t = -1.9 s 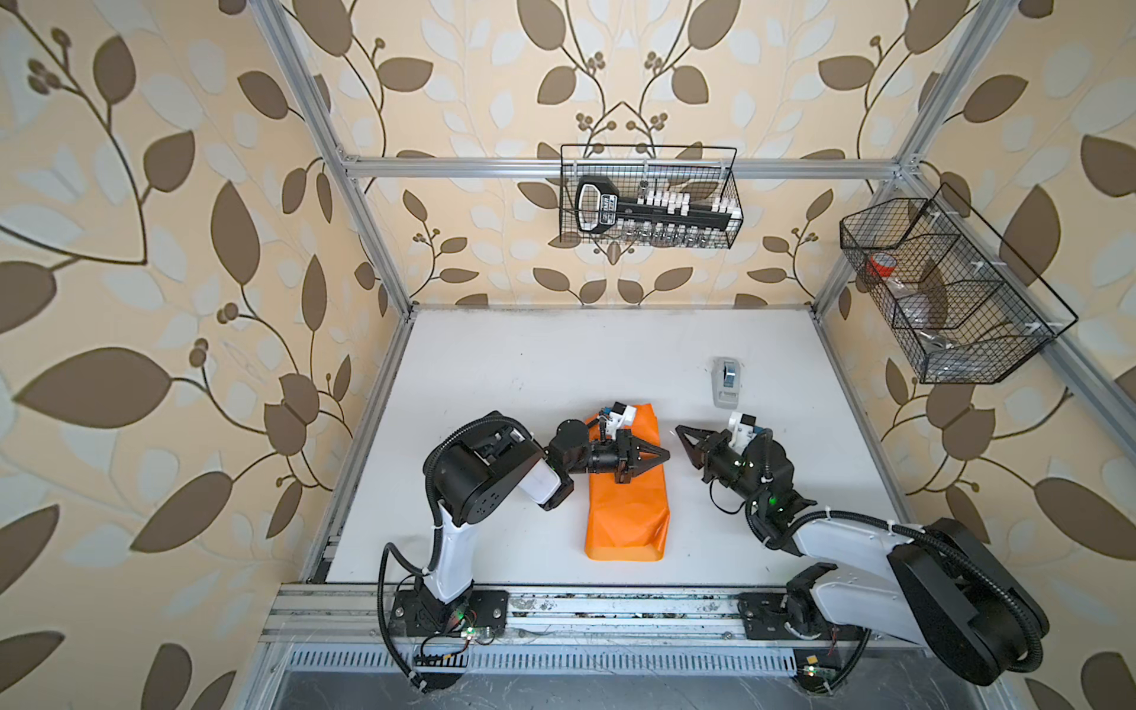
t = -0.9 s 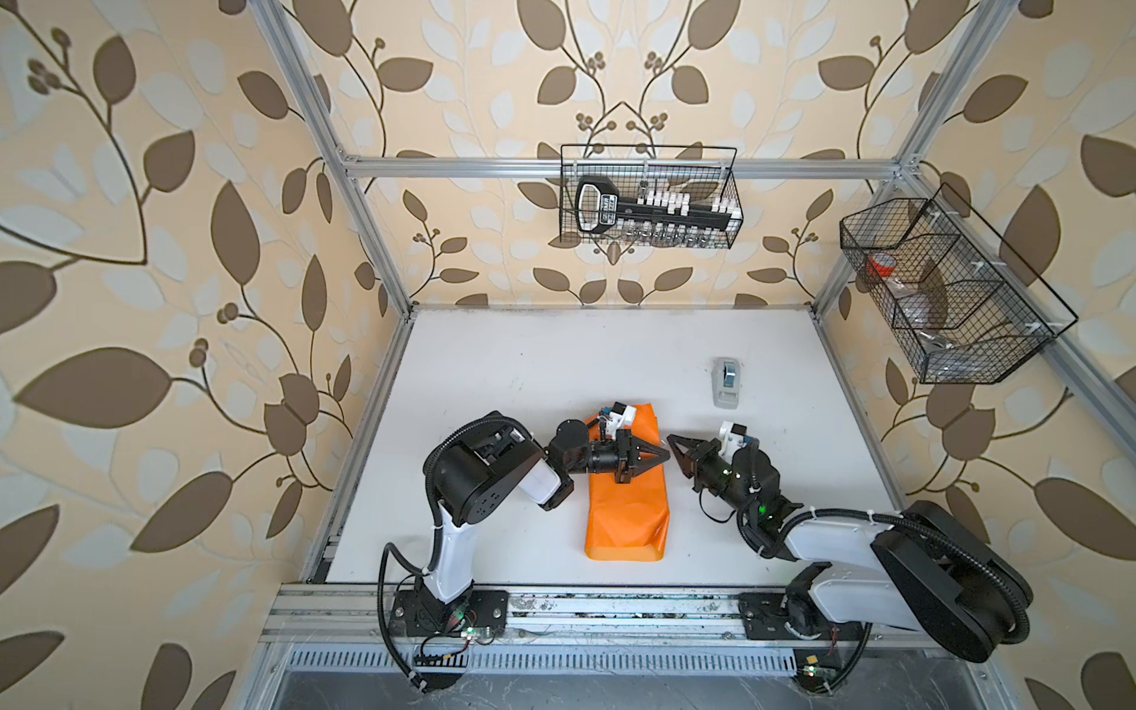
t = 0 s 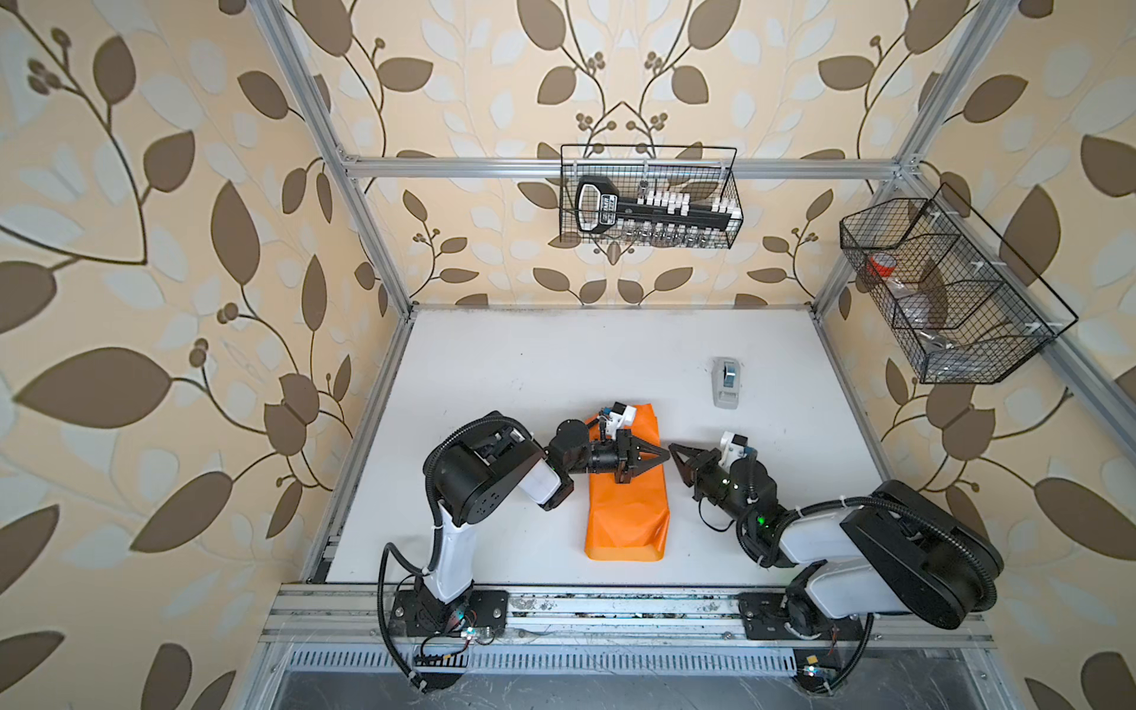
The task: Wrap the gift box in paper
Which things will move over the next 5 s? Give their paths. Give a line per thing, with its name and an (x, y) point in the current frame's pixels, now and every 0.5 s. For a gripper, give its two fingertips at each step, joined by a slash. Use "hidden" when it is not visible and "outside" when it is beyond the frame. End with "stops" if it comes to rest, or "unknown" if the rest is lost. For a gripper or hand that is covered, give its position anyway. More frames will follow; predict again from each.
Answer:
robot's right gripper: (671, 446)/(671, 447) (667, 451)/(667, 452) (667, 449)/(668, 456) (674, 452)/(676, 469) (686, 454)/(686, 455) (675, 457)/(675, 458) (664, 455)/(664, 455) (659, 453)/(660, 454) (653, 458)/(654, 459) (651, 458)/(652, 459) (666, 449)/(670, 451)

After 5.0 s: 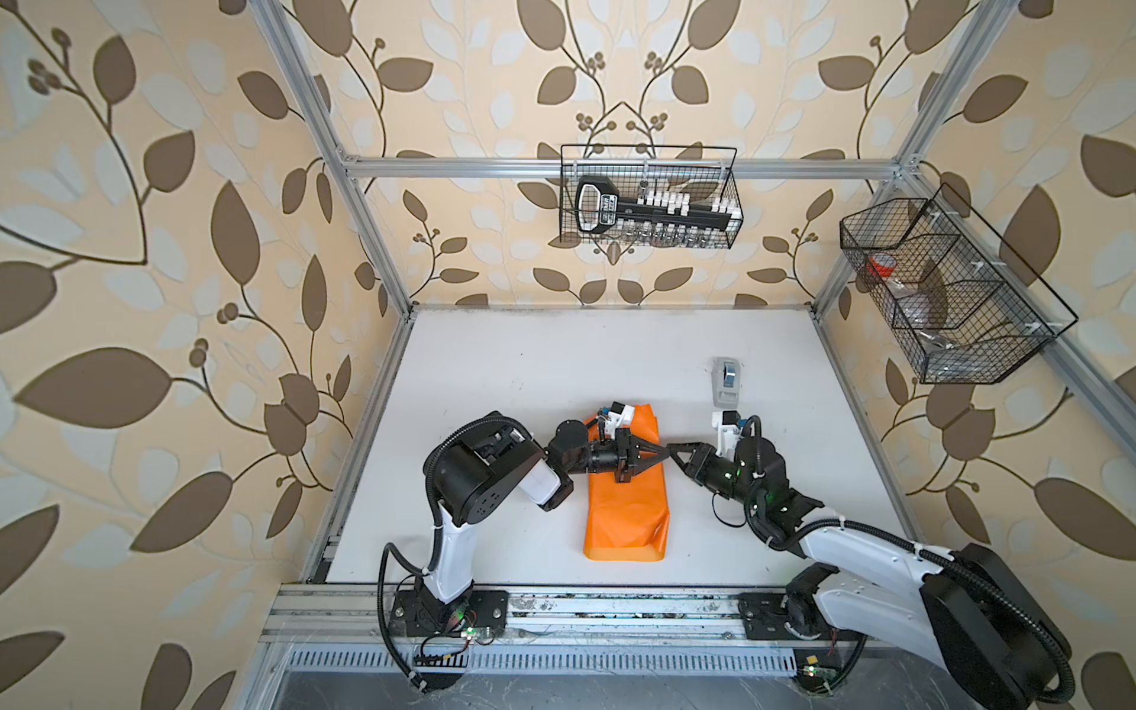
robot's right gripper: (667, 448)/(670, 450) (662, 453)/(663, 454) (657, 454)/(657, 454) (659, 453)/(659, 453) (655, 457)/(655, 457) (650, 462)/(651, 462) (668, 444)/(677, 451) (653, 455)/(662, 463) (647, 457)/(655, 465) (646, 461)/(654, 469) (671, 451)/(683, 461)

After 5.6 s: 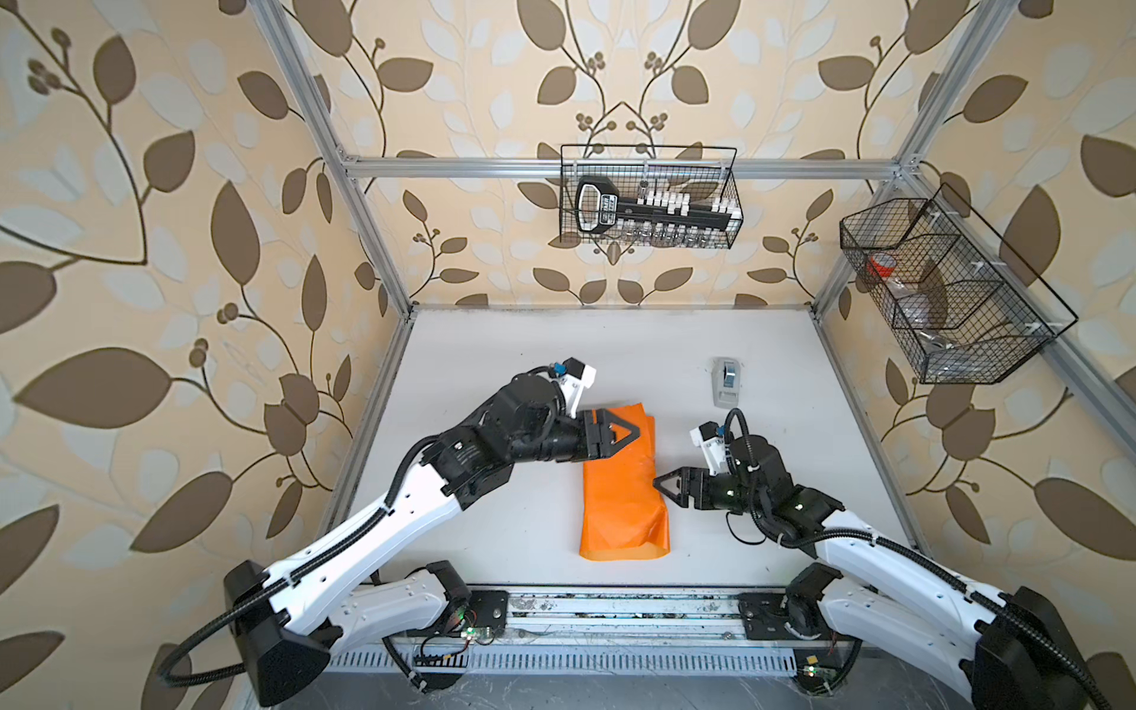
robot's left gripper: (620, 434)/(641, 429) (562, 528)/(589, 524) (579, 530)/(597, 527) (592, 529)/(596, 528) (596, 526)/(597, 526) (595, 527)/(605, 524) (602, 529)/(612, 526) (607, 526)/(616, 522) (611, 521)/(620, 517) stops
robot's right gripper: (655, 482)/(677, 483) (649, 511)/(671, 508) (652, 516)/(668, 515) (656, 513)/(662, 513) (658, 518)/(664, 518) (659, 517)/(660, 517) (657, 518)/(664, 519) (652, 525)/(659, 526) (648, 525)/(649, 525) (640, 516)/(646, 518) (637, 502)/(649, 506)

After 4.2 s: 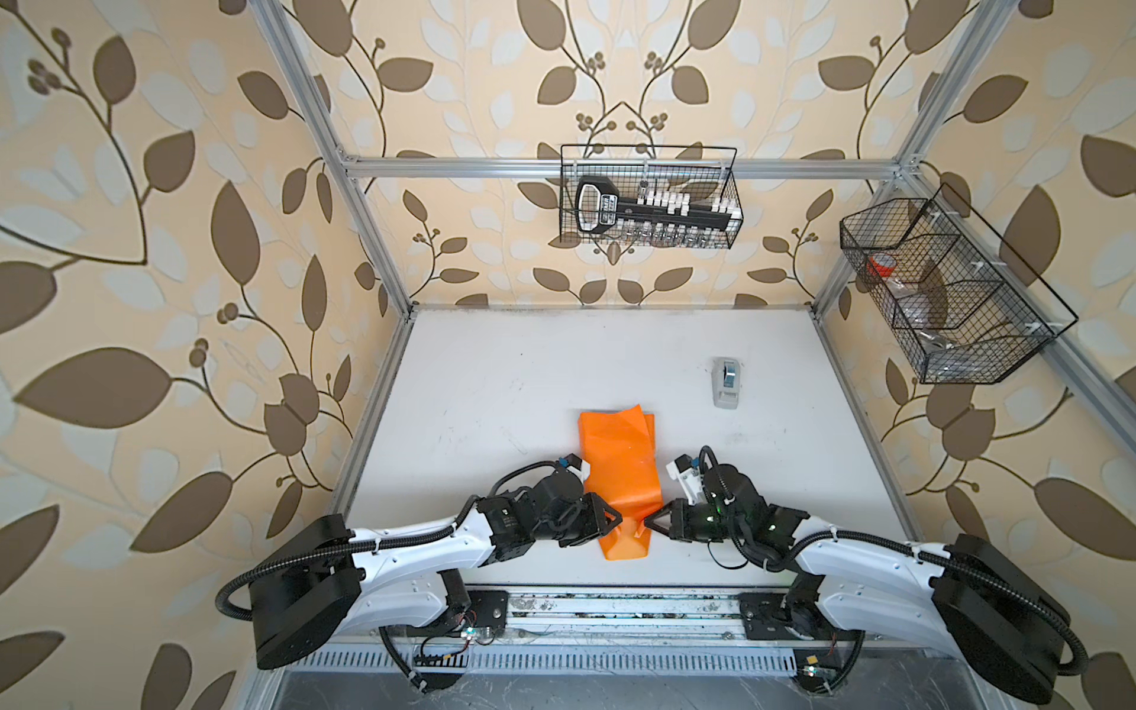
robot's left gripper: (611, 522)/(621, 517) (610, 519)/(620, 515) (612, 513)/(624, 507) (618, 503)/(629, 496) (616, 498)/(628, 491) (621, 493)/(632, 485) (622, 491)/(633, 485) (603, 501)/(623, 495) (584, 531)/(606, 523) (589, 530)/(612, 521) (610, 517)/(627, 509)
robot's right gripper: (646, 522)/(646, 522) (637, 510)/(647, 512) (635, 498)/(648, 503) (641, 487)/(653, 498) (637, 481)/(648, 494) (638, 476)/(647, 487) (673, 471)/(674, 472) (680, 501)/(687, 502) (669, 508)/(686, 508) (659, 518)/(676, 519) (648, 501)/(665, 503)

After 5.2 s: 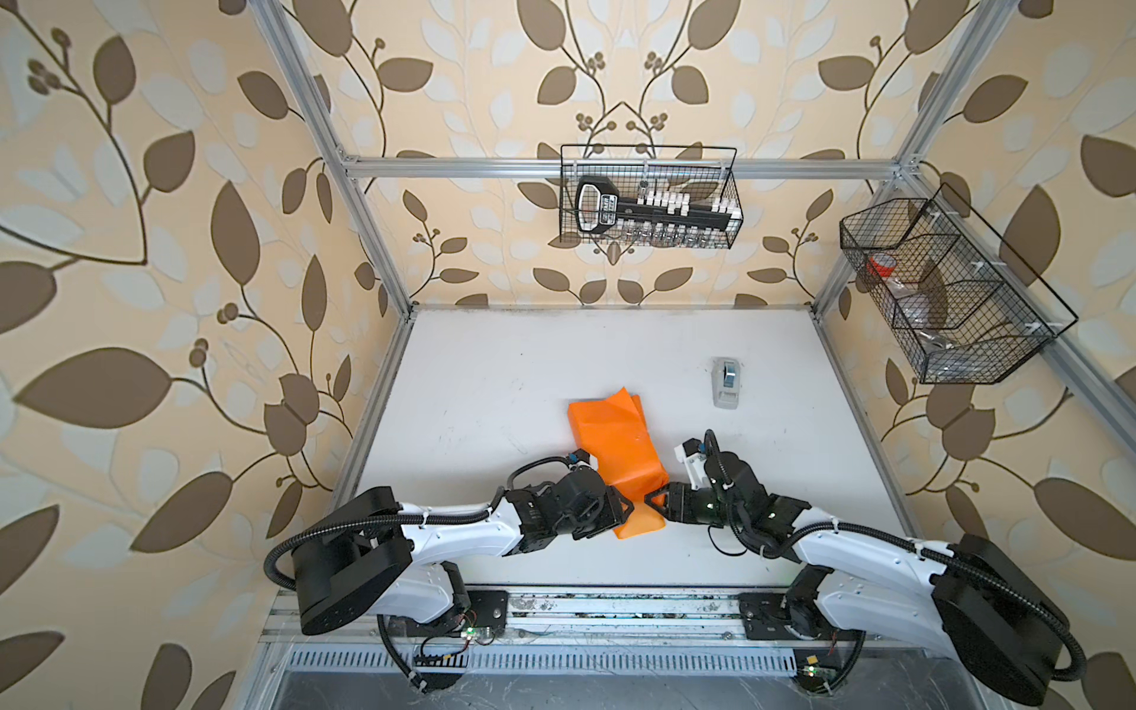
robot's left gripper: (615, 514)/(632, 506) (623, 510)/(640, 502) (627, 507)/(643, 499) (625, 509)/(645, 500) (632, 511)/(652, 504) (634, 506)/(650, 497) stops

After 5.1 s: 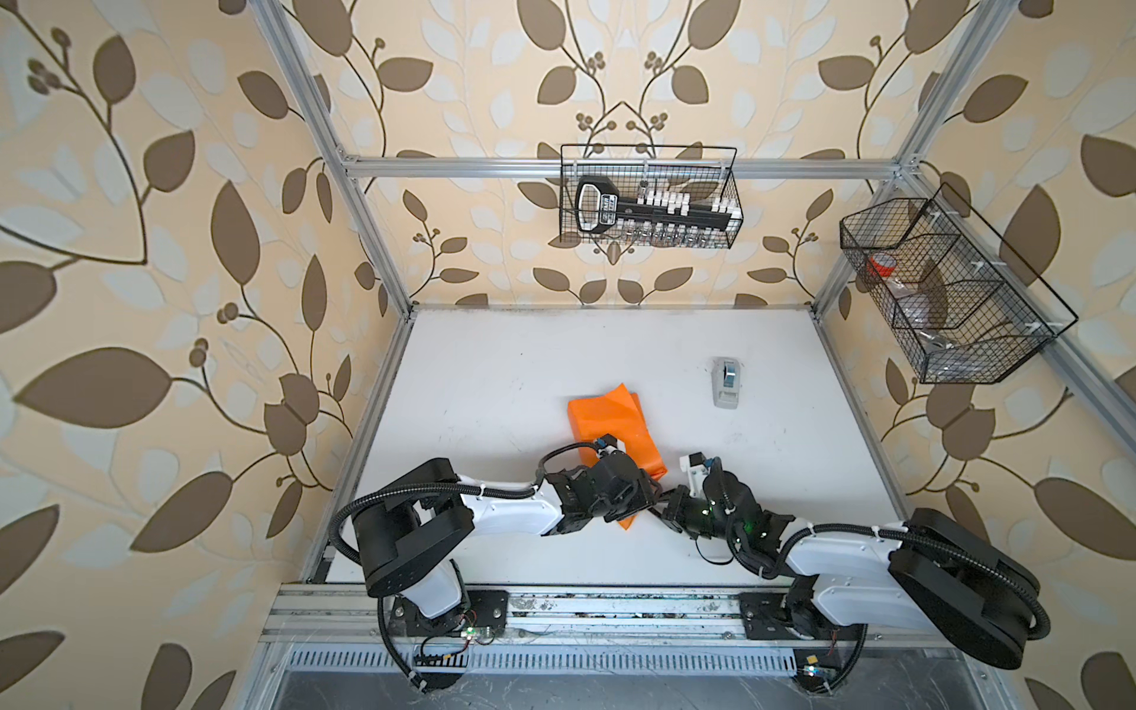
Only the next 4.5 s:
gift box in orange wrapping paper: (616, 451) (615, 446) (613, 443) (612, 441) (610, 438) (607, 432) stops
robot's left gripper: (642, 498)/(660, 489) (645, 481)/(669, 474) (613, 418)/(638, 417) (619, 443)/(638, 445) (615, 442)/(639, 444) (604, 435)/(635, 450) (604, 472)/(626, 515) (593, 448)/(615, 487) (593, 454)/(608, 478) (594, 453)/(607, 473)
robot's right gripper: (644, 503)/(644, 504) (642, 489)/(643, 489) (641, 488)/(641, 488) (640, 482)/(640, 483) (636, 473)/(636, 474) (635, 468)/(635, 469) (632, 468)/(632, 468) stops

